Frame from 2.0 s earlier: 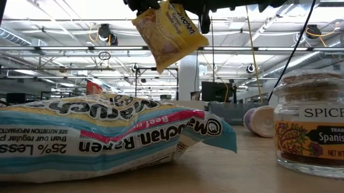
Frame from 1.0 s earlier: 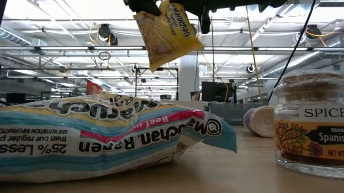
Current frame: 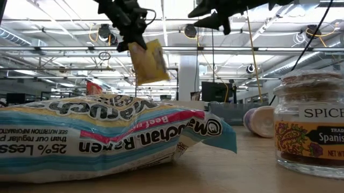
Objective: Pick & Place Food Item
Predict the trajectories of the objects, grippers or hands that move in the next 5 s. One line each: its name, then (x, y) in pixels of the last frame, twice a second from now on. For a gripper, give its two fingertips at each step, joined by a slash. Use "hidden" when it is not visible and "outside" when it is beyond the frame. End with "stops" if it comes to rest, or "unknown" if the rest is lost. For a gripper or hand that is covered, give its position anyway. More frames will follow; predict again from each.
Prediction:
yellow ramen packet: (149, 62) (121, 72) (116, 70) (114, 86) (109, 96) (106, 99) (105, 100) (104, 103) stops
robot's left gripper: (146, 49)/(146, 49) (123, 61)/(123, 61) (118, 59)/(118, 59) (116, 75)/(116, 75) (111, 87)/(111, 87) (108, 88)/(108, 88) (104, 89)/(104, 89) (100, 95)/(100, 95) (101, 95)/(102, 95) (102, 90)/(109, 89) (118, 49)/(123, 42)
robot's right gripper: (188, 17)/(193, 25) (209, 24)/(213, 28) (212, 26)/(216, 31) (212, 28)/(216, 32) (212, 28)/(216, 33) (212, 28)/(216, 33) (212, 28)/(216, 32) (212, 28)/(216, 33) (212, 28)/(216, 33) (210, 29)/(214, 34) (209, 29)/(213, 33)

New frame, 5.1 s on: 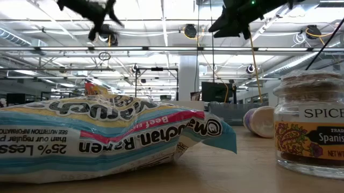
blue-striped beef ramen packet: (102, 138) (102, 138) (102, 138) (102, 138) (102, 138) (102, 138) (102, 138) (102, 138) (102, 138) (101, 138) (91, 137)
robot's left gripper: (121, 34)/(125, 26) (123, 13)/(126, 1) (129, 31)/(133, 12) (105, 25)/outside (110, 2)/outside (43, 30)/outside (15, 93)/(30, 64) (19, 125)/(35, 100) (7, 146)/(22, 120) (18, 159)/(32, 134) (51, 147)/(52, 146)
robot's right gripper: (209, 31)/(213, 36) (206, 34)/(209, 42) (208, 32)/(209, 42) (199, 13)/(200, 26) outside outside outside outside outside outside outside

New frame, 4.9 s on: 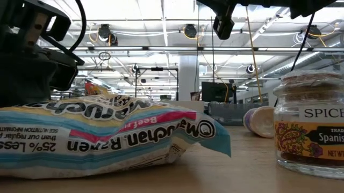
blue-striped beef ramen packet: (94, 137) (78, 137) (105, 77) (127, 33) (165, 13) (182, 10) (183, 14) (183, 17) (182, 22) (185, 28) (187, 29)
robot's left gripper: (46, 149)/(49, 145) (37, 124)/(38, 123) (103, 25)/(103, 25) outside outside outside outside outside (149, 5)/outside (157, 6)/outside (180, 11)/outside
robot's right gripper: outside outside outside outside outside outside outside outside outside outside (185, 1)/(185, 1)

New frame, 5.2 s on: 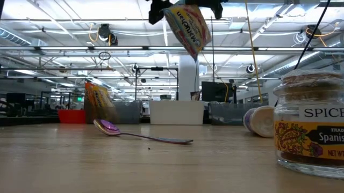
blue-striped beef ramen packet: (188, 29) (189, 32) (189, 32) (188, 32) (188, 32) (183, 32) (153, 27) (130, 46) (121, 67) (124, 79) (118, 89)
robot's left gripper: (182, 12)/outside (182, 21)/(185, 6) (182, 20)/(184, 10) (182, 18)/(183, 14) (182, 17)/(183, 17) (182, 20)/(182, 20) (149, 16)/(150, 16) (128, 40)/(129, 40) (118, 59)/(118, 59) (125, 67)/(125, 67) (119, 77)/(119, 77)
robot's right gripper: (186, 3)/(186, 3) (188, 4)/(188, 4) (188, 9)/(188, 9) (187, 7)/(187, 7) (187, 7)/(187, 7) (191, 0)/(193, 7) (207, 3)/(211, 10) (209, 21)/(213, 28) (204, 18)/(209, 26) (204, 25)/(208, 31) (204, 26)/(208, 33)

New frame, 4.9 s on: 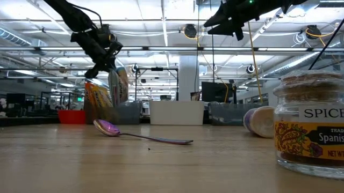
blue-striped beef ramen packet: (118, 87) (118, 96) (118, 99) (119, 102) stops
robot's left gripper: (119, 76)/(119, 76) (119, 86)/(119, 86) (117, 90)/(117, 90) (116, 92)/(116, 92) (111, 89)/(117, 84) (113, 53)/(118, 48) (121, 30)/(123, 21) (114, 27)/(114, 12) (93, 62)/(96, 44) (76, 123)/(87, 109) (96, 126)/(106, 112)
robot's right gripper: (204, 26)/(208, 33) (204, 26)/(208, 32) (204, 26)/(208, 32) (204, 26)/(208, 32) (204, 26)/(208, 32) (204, 26)/(208, 32) (204, 25)/(208, 33) (202, 19)/(202, 32) (198, 11)/(197, 27) (196, 16)/(195, 32) (197, 11)/(196, 28)

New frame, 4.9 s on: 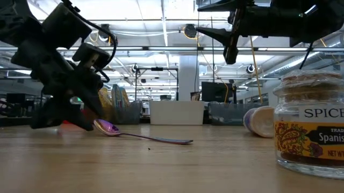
iridescent metal spoon: (141, 134) (141, 134) (141, 134) (141, 134) (141, 134) (141, 134) (143, 134) (156, 111) (173, 81) (188, 55) (193, 40)
robot's left gripper: (92, 128)/(103, 114) (97, 125)/(107, 111) (89, 130)/(99, 117) (91, 128)/(101, 115) (93, 127)/(103, 114) (91, 129)/(101, 116) (98, 139)/(109, 126) (103, 130)/(104, 129) (139, 77)/(139, 76) (159, 55)/(159, 55) (168, 36)/(168, 36)
robot's right gripper: (197, 12)/(195, 29) (198, 11)/(196, 28) (197, 12)/(196, 29) (196, 17)/(195, 33) (196, 18)/(195, 34) (196, 19)/(195, 34) (196, 19)/(195, 35) (196, 19)/(195, 35) (193, 7)/(192, 23) outside/(182, 7) (193, 23)/(195, 26)

